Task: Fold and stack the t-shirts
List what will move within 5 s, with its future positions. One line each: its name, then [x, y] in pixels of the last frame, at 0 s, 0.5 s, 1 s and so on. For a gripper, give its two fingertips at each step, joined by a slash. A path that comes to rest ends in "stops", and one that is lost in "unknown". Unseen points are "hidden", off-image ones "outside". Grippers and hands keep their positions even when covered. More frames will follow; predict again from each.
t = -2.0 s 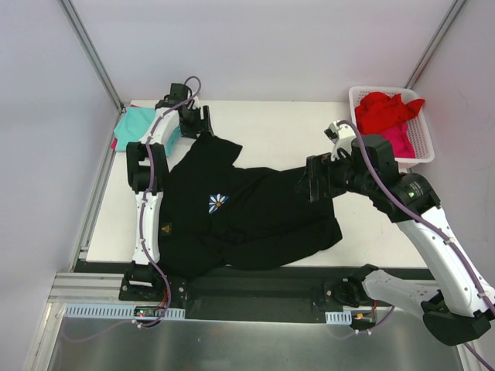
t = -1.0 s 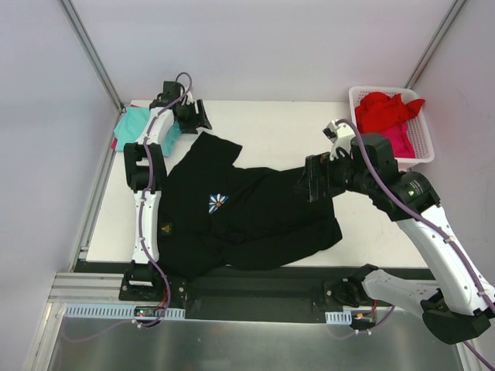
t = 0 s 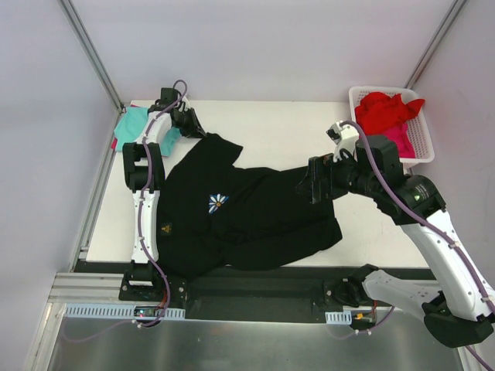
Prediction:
robot's left gripper: [206, 135]/[207, 135] [206, 133]/[207, 133] [210, 115]/[211, 115] [203, 117]/[204, 116] [187, 110]/[188, 109] [195, 121]/[195, 121] [194, 120]/[195, 120] [196, 122]/[197, 122] [197, 123]/[198, 123] stops
robot's right gripper: [297, 188]/[321, 179] [296, 194]/[320, 185] [306, 168]/[329, 169] [309, 160]/[330, 165] [302, 160]/[321, 165] [282, 154]/[297, 159] [279, 145]/[292, 151] [278, 154]/[290, 161] [278, 154]/[289, 161] [279, 160]/[285, 165] [283, 166]/[285, 167]

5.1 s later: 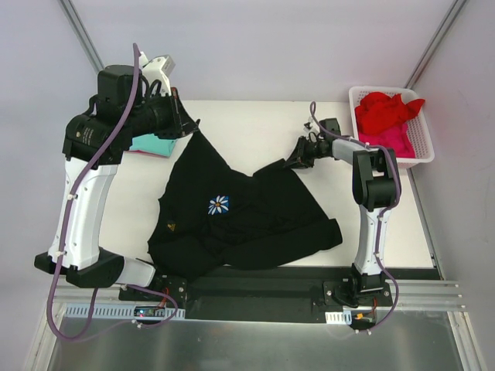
black t-shirt with daisy print: [230, 213] [233, 194] [236, 173] [245, 145] [251, 152] [251, 214] [251, 190] [257, 116] [263, 78] [235, 173] [231, 134]
robot's left gripper: [198, 125]/[199, 125] [199, 129]/[199, 129] [163, 91]/[164, 91] [137, 73]/[138, 73] [135, 90]/[136, 90] [79, 157]/[80, 158] [111, 55]/[112, 54] outside outside outside [74, 2]/[75, 3]
robot's right gripper: [284, 166]/[285, 166] [291, 151]/[291, 151] [327, 75]/[327, 75] [362, 76]/[362, 76] [373, 87]/[373, 87] [411, 151]/[411, 151] [386, 97]/[386, 97] [398, 20]/[398, 20] [424, 42]/[424, 42] [416, 45]/[416, 45] [436, 53]/[436, 53]

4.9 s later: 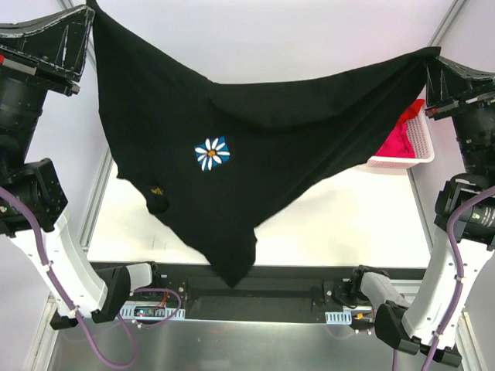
black t-shirt with daisy print: [228, 139] [241, 124] [248, 129] [248, 199] [294, 256] [381, 205] [356, 178] [334, 145] [322, 118] [310, 141] [292, 160]
robot's left gripper: outside [36, 10]/[37, 10] [56, 7]/[57, 6] outside outside [108, 42]/[109, 42] [215, 104]/[215, 104] [260, 131]/[260, 131] [275, 149]/[275, 148] [300, 192]/[301, 192] [283, 207]/[283, 208]
robot's right gripper: [431, 52]/[431, 52] [469, 41]/[469, 41] [459, 49]/[459, 49] outside outside [419, 58]/[419, 58] [414, 15]/[414, 15] [377, 10]/[377, 10] outside [355, 22]/[355, 22] [261, 75]/[261, 75]

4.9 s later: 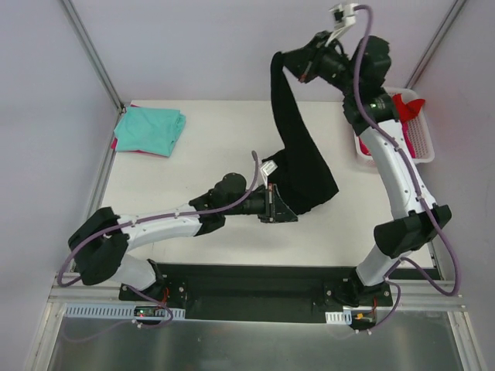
black t-shirt with daisy print: [300, 158] [269, 163] [247, 184] [244, 187] stops
robot's left gripper: [298, 217]/[298, 217] [269, 195]/[270, 195] [263, 203]/[264, 203] [260, 205]/[261, 205] [252, 206]/[253, 206] [249, 205]/[250, 205] [241, 206]/[243, 206] [227, 207]/[249, 211] [220, 207]/[243, 209] stops
robot's right gripper: [279, 55]/[279, 55] [228, 62]/[228, 62] [215, 117]/[231, 106] [291, 158]/[313, 154] [300, 197]/[319, 200] [292, 204]/[308, 209] [282, 206]/[295, 212] [278, 205]/[290, 211] [279, 209]/[291, 216] [275, 205]/[284, 210] [284, 203]/[293, 207]

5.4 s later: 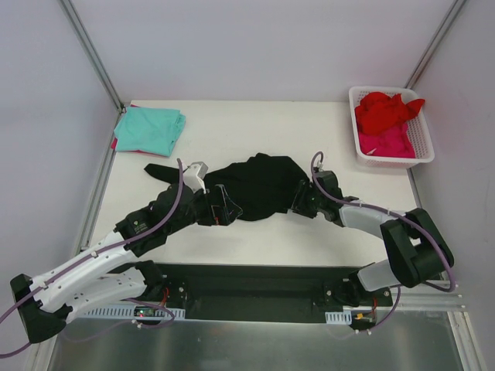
black t-shirt with daisy print: [244, 187] [244, 187] [246, 188] [254, 183] [291, 161] [328, 139] [328, 125] [321, 112] [308, 141] [295, 113] [282, 72]
robot's left gripper: [217, 207]/[241, 209] [217, 207]/[241, 209] [217, 207]/[241, 209] [219, 206]/[243, 208] [223, 206]/[247, 208] [228, 207]/[252, 208] [236, 205]/[258, 208] [235, 208]/[256, 212] stops
robot's right gripper: [284, 206]/[293, 210] [280, 203]/[285, 205] [286, 208]/[286, 208] [297, 173]/[297, 173] [321, 66]/[321, 66] [370, 32]/[370, 32] outside [338, 18]/[338, 18] [353, 20]/[353, 20] outside outside

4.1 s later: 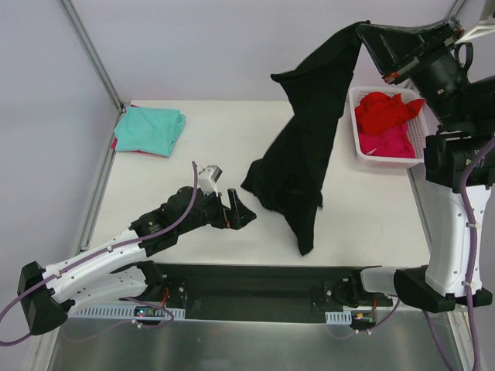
black t-shirt with daisy print: [306, 147] [293, 105] [280, 63] [278, 181] [264, 248] [259, 257] [258, 256] [255, 238] [251, 202] [244, 196] [244, 197]
robot's left gripper: [234, 211]/[255, 214] [234, 211]/[255, 215] [234, 209]/[255, 213] [236, 210]/[257, 213] [239, 211]/[261, 214] [249, 226]/[270, 232] [235, 251]/[260, 259] [249, 227]/[249, 227] [240, 152]/[241, 152] [238, 166]/[239, 166] [237, 165]/[238, 165]
robot's right gripper: [361, 24]/[361, 24] outside outside [339, 88]/[339, 81] [304, 142]/[315, 139] [313, 220]/[335, 219] [318, 217]/[341, 216] [319, 218]/[342, 217] [321, 222]/[344, 222] [303, 227]/[320, 232] [292, 232]/[304, 239]

